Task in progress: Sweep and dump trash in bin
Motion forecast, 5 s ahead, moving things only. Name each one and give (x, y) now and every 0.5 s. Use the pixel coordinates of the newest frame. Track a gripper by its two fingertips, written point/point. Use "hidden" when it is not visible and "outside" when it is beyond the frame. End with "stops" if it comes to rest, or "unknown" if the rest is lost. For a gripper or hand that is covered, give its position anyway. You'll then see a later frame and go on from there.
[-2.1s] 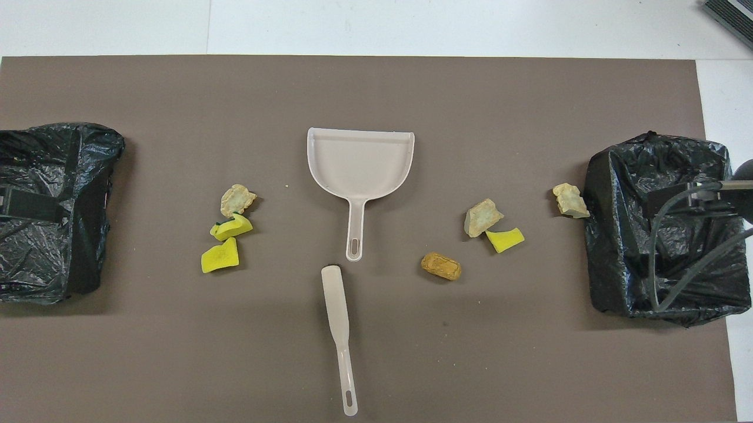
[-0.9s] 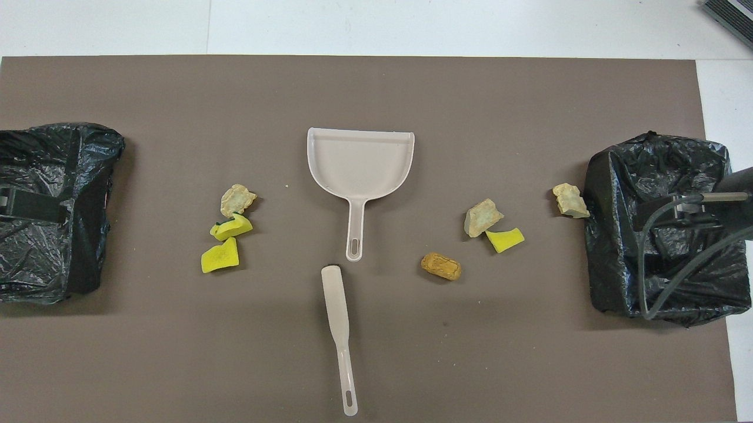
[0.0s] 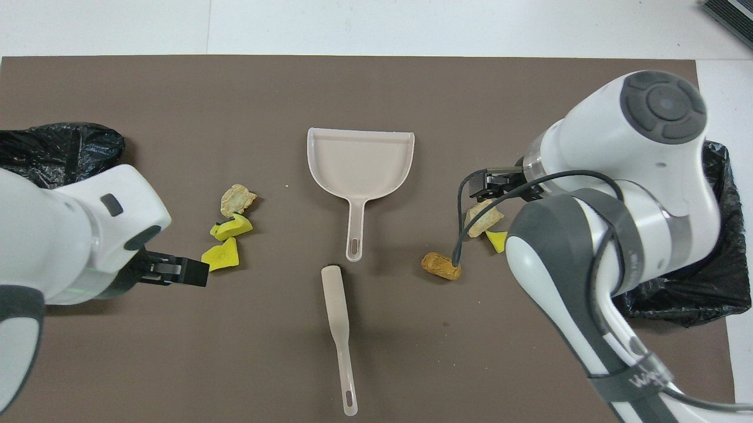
beige dustpan: (360, 182) (360, 182) (360, 182) (360, 182) (361, 180) (368, 167) (386, 159) (397, 163) (410, 195) (405, 213) (403, 216)
beige hand brush: (340, 336) (340, 336) (340, 336) (340, 336) (340, 336) (340, 336) (340, 336) (341, 336) (320, 323) (261, 285) (250, 278)
robot's left gripper: (203, 280)/(137, 273) (274, 333)/(214, 327) (322, 357)/(269, 354) (354, 366)/(306, 365) (362, 369)/(316, 369) (362, 370)/(318, 371) (350, 370)/(332, 370) (345, 371)/(333, 372) (315, 344)/(301, 347) (261, 299)/(248, 303) (196, 266)/(182, 270)
robot's right gripper: (521, 197)/(470, 196) (456, 191)/(410, 184) (392, 211)/(349, 200) (375, 233)/(340, 226) (367, 242)/(352, 240) (396, 228)/(380, 231) (447, 213)/(435, 222) (481, 197)/(476, 211) (482, 202)/(480, 218) (469, 220)/(468, 235) (464, 221)/(463, 237)

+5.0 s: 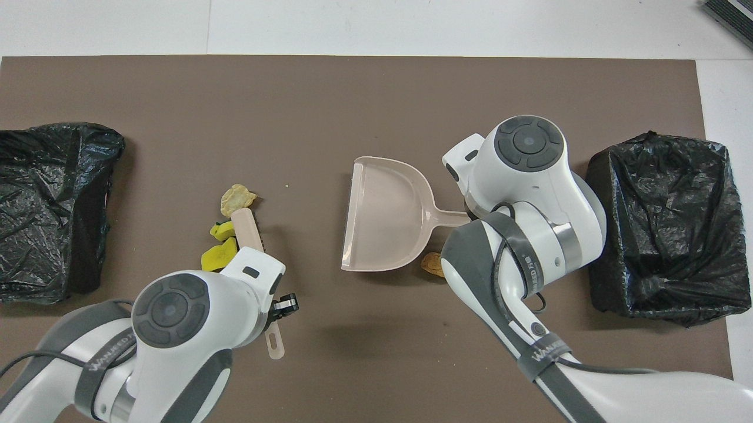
beige dustpan: (404, 215) (393, 223) (386, 228) (386, 229) (386, 229) (384, 237) (381, 246) stops
beige hand brush: (258, 282) (166, 234) (168, 252) (196, 253) (224, 254) (233, 255) (256, 256) (311, 274) (328, 283) (352, 295) (338, 286)
beige and orange bread piece: (238, 200) (238, 200) (238, 200) (238, 200) (250, 201) (258, 201) (278, 198) (333, 206) (347, 205) stops
notched yellow sponge piece: (232, 227) (232, 227) (232, 227) (232, 227) (251, 227) (259, 228) (281, 228) (344, 241) (365, 225) (385, 224) (382, 224)
yellow sponge piece: (220, 256) (220, 256) (220, 256) (221, 255) (245, 256) (253, 257) (275, 261) (324, 284) hidden hidden hidden
robot's left gripper: (200, 267)/(187, 270) (169, 272)/(156, 275) (180, 282)/(167, 284) (209, 282)/(196, 283) (234, 284)/(222, 285) (243, 286)/(231, 287) (262, 286)/(250, 286) (311, 305)/(299, 303) (357, 334)/(345, 331) (352, 326)/(339, 324) (342, 322)/(329, 321)
robot's right gripper: (465, 221)/(463, 237) (459, 222)/(458, 237) (455, 224)/(454, 239) (455, 224)/(454, 239) (455, 224)/(454, 239) (447, 232)/(447, 247) stops

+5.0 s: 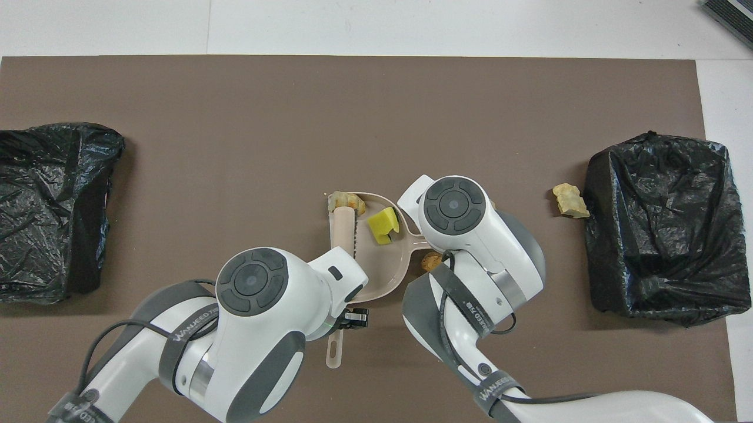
beige dustpan: (381, 247) (381, 247) (381, 247) (381, 247) (381, 247) (381, 247) (381, 247) (381, 247) (382, 246) (396, 240) (450, 211)
beige hand brush: (339, 286) (325, 296) (301, 325) (328, 325) (332, 326) (331, 338) (331, 362) (331, 374) (333, 381) (335, 380) (340, 381)
beige and orange bread piece: (347, 204) (347, 204) (347, 204) (347, 204) (347, 204) (347, 204) (347, 204) (347, 204) (348, 204) (360, 197) (410, 166)
notched yellow sponge piece: (382, 224) (382, 224) (382, 224) (382, 224) (382, 224) (382, 224) (382, 224) (382, 224) (383, 224) (397, 218) (450, 190)
yellow sponge piece: hidden (335, 284) (335, 284) (347, 282) (356, 281) (360, 281) (360, 281) (360, 281) (361, 281) (372, 275) (421, 250)
robot's left gripper: (344, 321)/(331, 320) (325, 347)/(311, 350) (317, 355)/(304, 358) (355, 361)/(342, 364) (349, 361)/(337, 362) (339, 372)/(326, 373) (336, 416)/(323, 416) (338, 422)/outside (341, 420)/(328, 420) (341, 419)/(327, 419) (356, 417)/(314, 419)
robot's right gripper: (447, 232)/(448, 247) (447, 232)/(448, 247) (447, 232)/(448, 247) (447, 232)/(448, 247) (447, 232)/(448, 247) (447, 232)/(448, 247) (447, 232)/(448, 247) (447, 232)/(448, 247) (450, 232)/(450, 247) (481, 218)/(481, 233) (511, 204)/(512, 220)

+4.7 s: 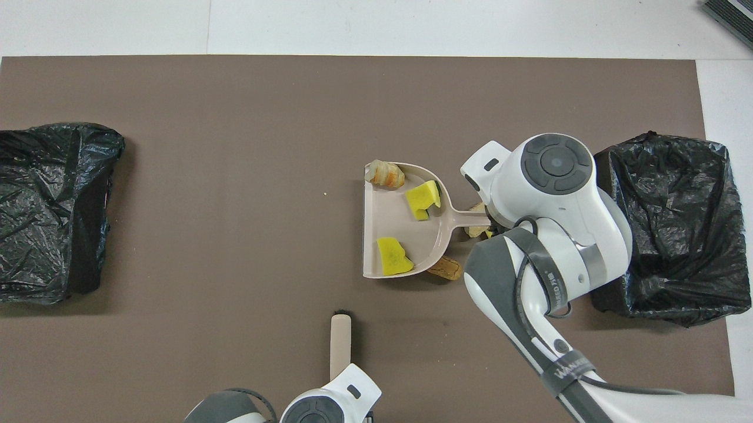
beige dustpan: (421, 220) (477, 203) (525, 193) (589, 195) (674, 207) (721, 224) (741, 233) (745, 228) (734, 221) (739, 216) (714, 211)
beige and orange bread piece: (385, 175) (435, 156) (478, 144) (540, 147) (623, 160) (675, 179) (689, 187) (669, 173) stops
notched yellow sponge piece: (422, 199) (477, 181) (523, 170) (585, 172) (669, 185) (720, 201) (727, 206) (682, 201) stops
yellow sponge piece: (394, 256) (447, 244) (493, 235) (558, 237) (647, 249) (694, 263) (708, 268) (721, 261) (700, 255) (688, 266) (680, 277)
robot's left gripper: (345, 418)/(323, 419) (361, 416)/(314, 418) (330, 372)/(274, 379) (289, 314)/(227, 317) (240, 227)/(177, 220) (187, 197)/(125, 186) (154, 189)/(91, 182) (144, 188)/(81, 181) (123, 187)/(60, 179) (118, 187)/(55, 178) (111, 186)/(46, 176)
robot's right gripper: (490, 212)/(490, 228) (546, 193)/(547, 210) (616, 183)/(617, 200) (685, 186)/(688, 203) outside outside outside outside outside outside outside

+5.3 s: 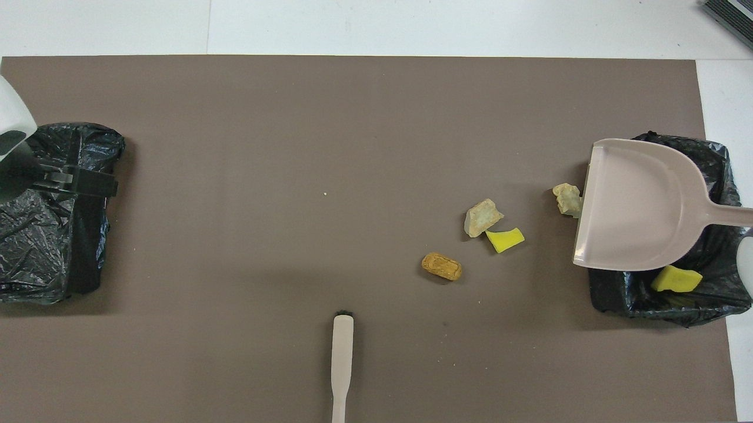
beige dustpan: (661, 207) (558, 179) (499, 164) (428, 150) (384, 155) (355, 160) stops
robot's left gripper: (109, 186)/(43, 176) (109, 186)/(43, 176) (109, 186)/(43, 176) (109, 186)/(43, 176) (109, 186)/(43, 176) (109, 186)/(43, 176) (110, 187)/(44, 177) (109, 195)/(42, 185) (161, 188)/(96, 180) (265, 177)/(211, 166) (339, 185)/(292, 175)
robot's right gripper: outside/(750, 233) (635, 214)/(625, 230) (546, 215)/(532, 224) (449, 217)/(433, 220) (367, 213)/(351, 213) (359, 214)/(339, 211) (367, 227)/(322, 223) (352, 314)/(305, 310) (352, 389)/(306, 381) (361, 415)/(319, 406) outside/(318, 417)

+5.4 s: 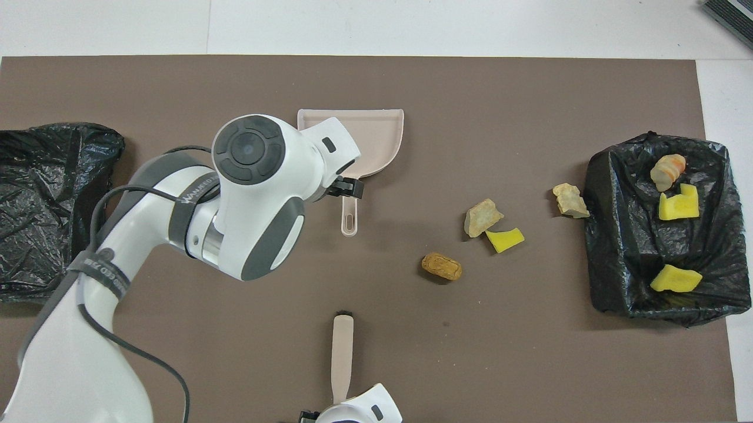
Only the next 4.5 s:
beige dustpan: (349, 161) (349, 161) (349, 161) (349, 161) (348, 160) (338, 159) (309, 161) (299, 175) (289, 206) (291, 230)
beige hand brush: (341, 381) (349, 374) (395, 352) (451, 326) (499, 293) (548, 262) (590, 236) (567, 238) (508, 246) (509, 237)
pale beige bread chunk: (482, 217) (482, 217) (482, 217) (482, 217) (482, 217) (482, 217) (482, 217) (480, 216) (469, 213) (459, 213)
small yellow sponge wedge: (505, 240) (505, 240) (505, 240) (505, 240) (505, 240) (505, 240) (505, 240) (499, 239) (478, 239) (468, 239)
robot's left gripper: (363, 188)/(319, 182) (371, 185)/(328, 184) (366, 185)/(324, 185) (359, 189)/(330, 190) (352, 187)/(338, 187) (328, 186)/(314, 181) (273, 203)/(260, 194) (246, 213)/(236, 200) (241, 246)/(236, 231) (255, 262)/(250, 247)
robot's right gripper: outside/(330, 421) (344, 413)/(331, 409) (390, 389)/(377, 384) (467, 348)/(453, 344) (547, 299)/(532, 298) (611, 272)/(596, 273) (601, 264)/(587, 266) (554, 270)/(541, 272) (512, 272)/(499, 274) (562, 252)/(549, 253)

